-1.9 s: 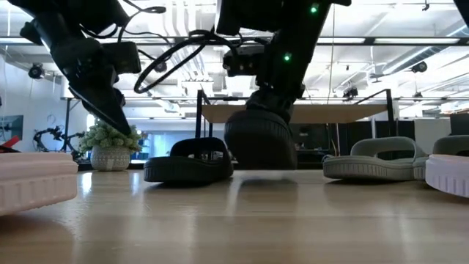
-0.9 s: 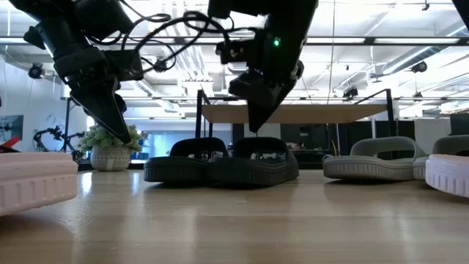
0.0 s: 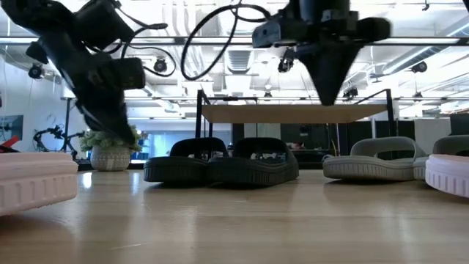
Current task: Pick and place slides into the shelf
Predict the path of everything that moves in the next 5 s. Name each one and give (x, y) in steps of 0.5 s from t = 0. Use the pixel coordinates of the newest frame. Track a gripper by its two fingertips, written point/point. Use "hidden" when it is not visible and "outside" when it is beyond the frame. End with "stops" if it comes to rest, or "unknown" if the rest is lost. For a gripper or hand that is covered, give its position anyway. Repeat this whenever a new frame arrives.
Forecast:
black slide sandal: (189, 164) (195, 164) (210, 164) stops
black slide sandal: (254, 164) (260, 164) (273, 164) (273, 164) (273, 164) (273, 164) (273, 164) (275, 164) (276, 164) (275, 164) (270, 164)
robot's left gripper: (135, 142)/(135, 141) (159, 173)/(159, 173) (178, 172)/(178, 171) (155, 139)/(155, 139) (138, 145)/(138, 145) (138, 146)/(138, 146) (139, 147)/(138, 146) (141, 146)/(141, 145) (148, 154)/(148, 153) (151, 180)/(151, 179) (165, 175)/(165, 175)
robot's right gripper: (332, 104)/(332, 104) (351, 99)/(351, 99) (361, 98)/(362, 98) (391, 138)/(391, 138) (321, 169)/(322, 169) (294, 188)/(295, 188) (287, 186)/(287, 186) (330, 146)/(331, 146) (332, 155)/(332, 155) (323, 163)/(323, 163) (297, 163)/(298, 163)

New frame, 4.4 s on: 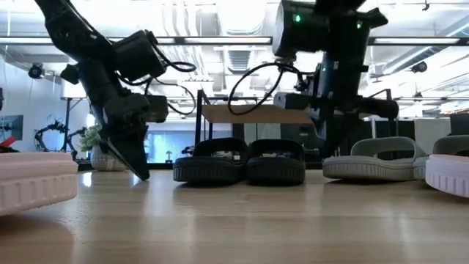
black slide sandal: (210, 164) (210, 164) (209, 164) (222, 164) (224, 164) (226, 164) stops
black slide sandal: (276, 164) (270, 164) (269, 164) (281, 164) (283, 164) (285, 164) (288, 164) stops
robot's left gripper: (146, 179)/(147, 178) (162, 176)/(162, 176) (171, 175)/(171, 175) (194, 177)/(195, 176) (175, 153)/(175, 153) (215, 152)/(215, 151) (227, 167)/(227, 166) (226, 168)/(227, 167) (226, 161)/(226, 160) (213, 145)/(214, 143) (189, 134)/(189, 133)
robot's right gripper: (324, 158)/(325, 158) (300, 164)/(300, 164) (314, 167)/(314, 167) (320, 170)/(320, 170) (319, 164)/(320, 164) (287, 146)/(287, 146) (285, 154)/(285, 155) (292, 166)/(293, 166) (283, 156)/(283, 157) (308, 135)/(309, 135) (328, 155)/(328, 155)

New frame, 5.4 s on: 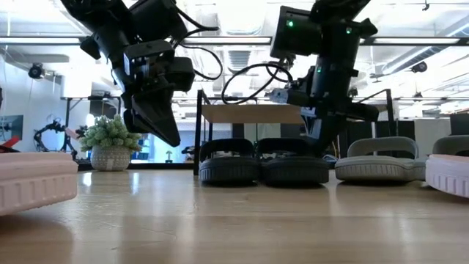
black slide sandal: (292, 164) (287, 164) (281, 164) stops
gray slide sandal: (382, 162) (382, 162) (382, 162) (382, 162) (382, 162) (377, 162) (366, 163) (362, 164) stops
robot's right gripper: (314, 156)/(314, 156) (312, 157)/(313, 157) (313, 151)/(314, 152) (370, 118)/(370, 118) (414, 134)/(414, 134) (383, 153)/(383, 152) (350, 137)/(351, 137) (414, 118)/(414, 118) (457, 117)/(457, 117) (358, 84)/(363, 85) (363, 98)/(360, 94)

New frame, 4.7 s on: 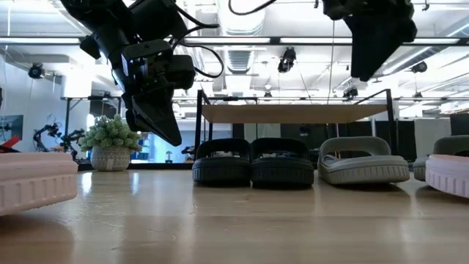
gray slide sandal: (362, 164) (362, 164) (362, 164) (363, 158) (334, 65) (300, 47) (277, 82) (276, 94) (275, 98) (273, 98) (270, 98)
robot's right gripper: (357, 78)/(364, 81) (360, 113)/(358, 105) (358, 144)/(361, 132) (359, 152)/(360, 149) (341, 73)/(342, 73) (305, 47)/(305, 47) (281, 78)/(281, 78) (278, 101)/(278, 100) (281, 101)/(283, 98) (284, 96)/(288, 90) (332, 75)/(338, 75)

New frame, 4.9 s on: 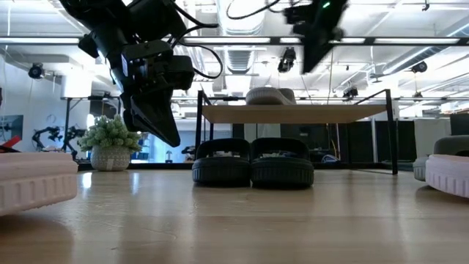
gray slide sandal: (270, 98) (270, 98) (270, 98) (270, 98) (270, 98) (270, 98) (270, 98) (270, 98) (267, 98) (258, 96) (259, 96)
gray slide sandal: (460, 161) (460, 161) (460, 161) (463, 161) (452, 143) (391, 98) (322, 59) (328, 91) (306, 96) (302, 92) (301, 94)
robot's right gripper: (305, 75)/(310, 74) (405, 82)/(413, 80) outside outside outside (351, 60)/(351, 60) (335, 41)/(335, 41) (330, 87)/(330, 87) (307, 94)/(307, 94) (305, 92)/(305, 92) (311, 95)/(311, 95)

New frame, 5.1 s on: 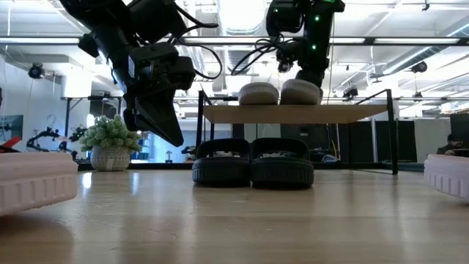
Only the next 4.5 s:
robot's left gripper: (180, 143)/(180, 141) (217, 87)/(217, 86) (243, 92)/(244, 91) (245, 94)/(245, 93) (245, 93)/(245, 93) (245, 92)/(246, 91) (236, 96)/(236, 95) (233, 100)/(234, 99) (234, 99)/(234, 98) (238, 96)/(239, 95)
robot's right gripper: (310, 95)/(310, 95) (310, 95)/(310, 95) (310, 95)/(310, 94) (308, 95)/(309, 92) (308, 80)/(310, 74) (357, 72)/(357, 72) (342, 102)/(342, 102) (324, 105)/(324, 105) (320, 104)/(320, 104) (329, 98)/(329, 98)

